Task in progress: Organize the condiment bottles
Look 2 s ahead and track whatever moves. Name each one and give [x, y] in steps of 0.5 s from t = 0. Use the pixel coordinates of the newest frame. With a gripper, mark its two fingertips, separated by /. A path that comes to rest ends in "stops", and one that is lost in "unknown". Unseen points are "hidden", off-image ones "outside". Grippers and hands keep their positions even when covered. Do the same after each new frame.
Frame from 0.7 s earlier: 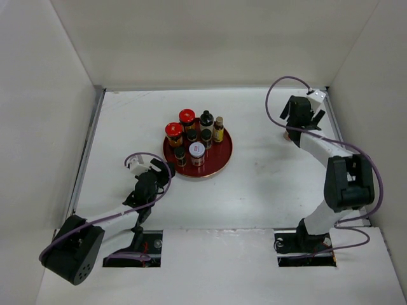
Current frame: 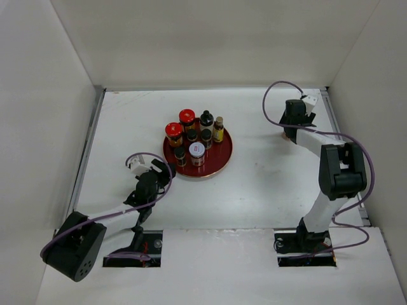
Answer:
white-lidded jar: [291, 132] [243, 139] [219, 148] stops
robot's left gripper: [162, 172]/[173, 164] [162, 171]/[173, 163] [161, 170]/[172, 162] [159, 169]/[170, 161] [154, 169]/[166, 161]
robot's right gripper: [287, 122]/[301, 128] [233, 134]/[248, 134] [212, 144]/[226, 142] [212, 139]/[233, 138] [248, 146]/[269, 150]

